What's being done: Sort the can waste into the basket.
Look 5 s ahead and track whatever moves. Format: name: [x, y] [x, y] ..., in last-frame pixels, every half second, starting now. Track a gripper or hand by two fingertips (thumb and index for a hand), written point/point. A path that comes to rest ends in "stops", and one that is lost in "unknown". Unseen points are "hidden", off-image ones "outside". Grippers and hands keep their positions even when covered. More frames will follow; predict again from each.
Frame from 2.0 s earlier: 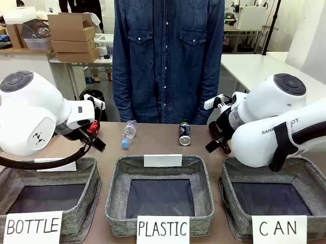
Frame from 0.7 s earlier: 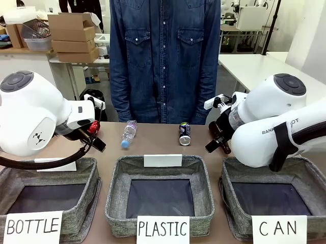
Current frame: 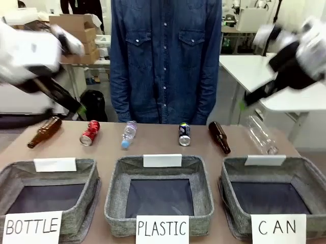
small plastic bottle with blue cap: [129, 134] [129, 134] [129, 134] [129, 134] [129, 134] [129, 134] [133, 129] [151, 68] [161, 47] [158, 101] [151, 141]
hand on the left: outside outside outside outside [137, 109]/[135, 116] [138, 128]/[129, 133] [142, 122]/[129, 133] [148, 59]/[151, 73] [152, 40]/[164, 51] [153, 77]/[163, 99] [149, 89]/[155, 104]
robot's left gripper: [81, 113]/[63, 96] [79, 111]/[62, 96] [17, 92]/[21, 102] [22, 87]/[24, 108] [6, 86]/[11, 107] [11, 88]/[15, 109] [59, 106]/[43, 113] [32, 85]/[26, 98] outside [46, 86]/[45, 102] outside
robot's right gripper: [260, 98]/[238, 108] [259, 101]/[238, 108] [283, 111]/[279, 91] [290, 97]/[298, 62] [295, 101]/[302, 66] stops

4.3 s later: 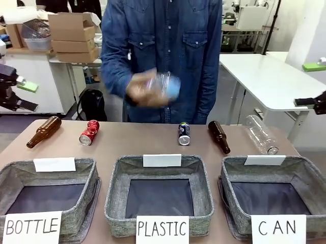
small plastic bottle with blue cap: [160, 85] [154, 125] [147, 165] [142, 197] stops
dented red can: [90, 133] [90, 133] [90, 133] [90, 133] [90, 133] [90, 133] [88, 133] [87, 133] [84, 127] [81, 121] [36, 107]
large clear plastic bottle: [261, 135] [261, 135] [261, 135] [261, 135] [261, 135] [261, 135] [261, 135] [261, 135] [262, 134] [262, 132] [195, 57]
hand on the left: [155, 72]/[166, 97] [151, 84]/[158, 102] [146, 96]/[150, 108] [141, 111]/[139, 117] outside outside outside outside outside outside outside
hand on the right: outside outside outside outside outside outside outside outside outside [244, 121]/[265, 123] [200, 63]/[192, 69]
robot's left gripper: [40, 90]/[39, 107] outside outside [45, 101]/[38, 114] [88, 123]/[74, 127] [91, 132]/[75, 134] [96, 134]/[80, 133] [91, 137]/[87, 137] [90, 138]/[86, 137] [86, 130]/[86, 130] [53, 116]/[53, 116]

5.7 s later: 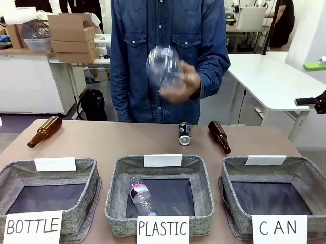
small plastic bottle with blue cap: [142, 197] [142, 197] [138, 196] [135, 196] stops
dented red can: hidden [7, 132] [53, 144] [43, 145] [55, 151] [198, 157] [280, 166] [278, 161] [278, 159] [278, 163] [258, 195]
large clear plastic bottle: [165, 68] [161, 191] [162, 195] [163, 195] stops
brown glass bottle: [46, 131] [46, 131] [46, 131] [46, 131] [46, 131] [46, 131] [46, 131] [45, 131] [43, 132] [50, 132] [125, 104]
hand on the left: outside outside outside outside outside outside outside [112, 123]/[105, 127] [70, 130]/[55, 130] [62, 131]/[43, 130] [129, 97]/[125, 111]
hand on the right: [181, 63]/[164, 87] [168, 167]/[173, 179] [171, 164]/[175, 176] [177, 141]/[182, 148] [185, 124]/[190, 129] outside outside outside outside outside outside
robot's left gripper: outside outside [48, 157]/[48, 157] outside [65, 177]/[65, 177] [202, 178]/[202, 178] [282, 184]/[282, 184] [282, 170]/[282, 170] [281, 172]/[278, 161] [282, 175]/[278, 160] [282, 179]/[274, 152]
robot's right gripper: [296, 101]/[303, 67] [296, 101]/[302, 67] [296, 101]/[302, 67] [296, 101]/[302, 68] [311, 97]/[319, 63] outside outside stops

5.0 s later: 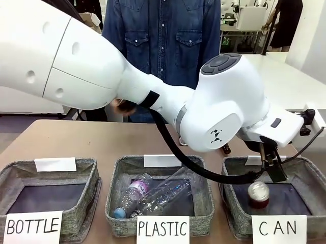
dented red can: [258, 195] [264, 203] [264, 204] [262, 202] [260, 200] stops
brown glass bottle: [125, 104] [150, 33] [125, 67] [88, 126] [50, 185] [39, 198] [35, 198] [37, 197] stops
hand on the left: [129, 97]/[125, 111] [142, 38]/[152, 37] [120, 69]/[125, 69] [90, 122]/[85, 128] [59, 176]/[45, 186] [72, 152]/[54, 159] [113, 104]/[110, 112] [124, 121]/[119, 125] outside outside outside
robot's left gripper: [282, 179]/[274, 152] [282, 186]/[271, 156] [207, 172]/[200, 140] [33, 138]/[34, 121] outside outside outside outside/[0, 108] [45, 111]/[48, 120] [34, 111]/[38, 119] [35, 111]/[38, 119]

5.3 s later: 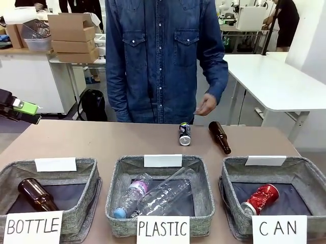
brown glass bottle: [219, 137] [219, 136] [217, 136] [190, 84] [165, 29] [163, 25] [156, 29] [102, 100] [69, 178] [62, 194] [59, 194]
hand on the left: outside outside outside outside outside outside [151, 38]/[156, 45] [106, 90]/[93, 112] [78, 172]/[58, 186] outside outside
hand on the right: [197, 110]/[195, 113] [206, 126]/[213, 129] [210, 134]/[224, 138] [190, 84]/[189, 89] [169, 30]/[154, 37] [166, 25]/[152, 33] [173, 35]/[151, 54] [188, 106]/[186, 114] [189, 122]/[194, 125] outside outside
robot's right gripper: outside outside/[325, 126] [280, 133]/[276, 142] [307, 124]/[301, 127] [325, 111]/[317, 106] [240, 121]/[224, 117] [282, 125]/[271, 120] [322, 121]/[315, 114] [248, 126]/[236, 122] [201, 141]/[182, 139] [201, 142]/[182, 142]

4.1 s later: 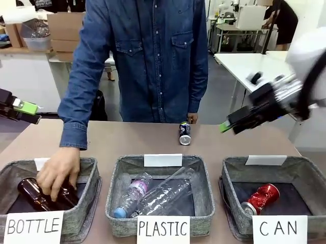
brown glass bottle: [38, 197] [35, 198] [33, 199] [30, 200] stops
brown glass bottle: [64, 193] [61, 194] [59, 194] stops
dark Pepsi can: [185, 134] [185, 134] [185, 134] [185, 134] [185, 134] [185, 134] [187, 134] [187, 134] [202, 123] [268, 147] [294, 171]
robot's right gripper: [234, 132]/[220, 129] [197, 141]/[179, 140] [203, 143]/[184, 144] [198, 130]/[178, 131] [196, 138]/[176, 138] [192, 142]/[181, 142] [191, 142]/[181, 142] [191, 142]/[181, 142] [209, 134]/[199, 135] [282, 165]/[279, 169] [310, 173]/[307, 176]

